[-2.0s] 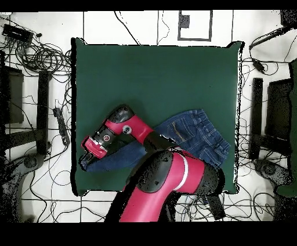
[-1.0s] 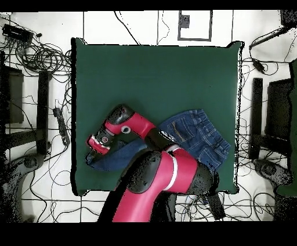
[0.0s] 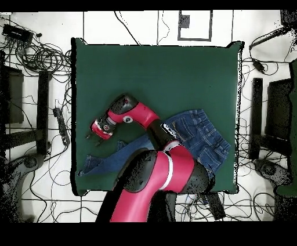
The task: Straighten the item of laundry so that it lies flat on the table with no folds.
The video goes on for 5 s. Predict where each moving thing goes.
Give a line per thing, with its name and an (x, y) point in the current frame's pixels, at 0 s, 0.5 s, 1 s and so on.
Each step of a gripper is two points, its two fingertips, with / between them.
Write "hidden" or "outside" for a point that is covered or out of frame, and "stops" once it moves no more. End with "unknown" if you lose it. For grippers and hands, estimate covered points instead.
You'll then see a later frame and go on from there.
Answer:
gripper: (86, 139)/(93, 144) (87, 139)/(94, 143) (87, 137)/(94, 141) (87, 137)/(95, 141) (87, 137)/(95, 141) (87, 136)/(95, 141) (87, 136)/(95, 140) (87, 137)/(95, 140) (87, 137)/(95, 141) (88, 137)/(95, 141) (94, 136)/(101, 140)

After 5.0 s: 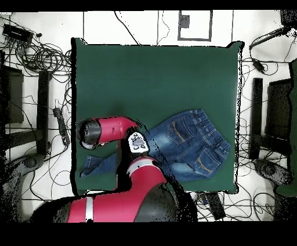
gripper: (94, 136)/(101, 140) (108, 137)/(116, 142) (112, 137)/(120, 143) (114, 152)/(122, 158) (116, 173)/(124, 178) (123, 179)/(130, 182) (123, 178)/(131, 181) (131, 175)/(139, 179) (146, 171)/(154, 177) (155, 164)/(163, 170) (164, 160)/(171, 167)

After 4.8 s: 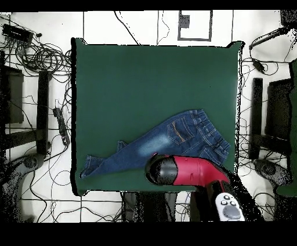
gripper: (160, 161)/(168, 167) (167, 162)/(173, 168) (169, 163)/(175, 170) (175, 161)/(181, 168) (176, 161)/(181, 168) (177, 160)/(183, 167) (179, 160)/(185, 166) (183, 165)/(189, 172) (187, 160)/(194, 167) (192, 145)/(198, 151) (192, 142)/(197, 148)

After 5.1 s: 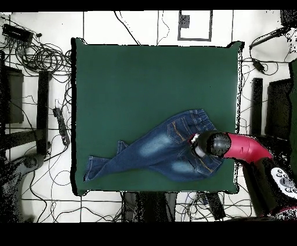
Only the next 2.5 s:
gripper: (192, 142)/(197, 148) (192, 142)/(198, 148) (192, 142)/(198, 147) (192, 142)/(198, 147) (193, 141)/(201, 144) (194, 139)/(203, 142)

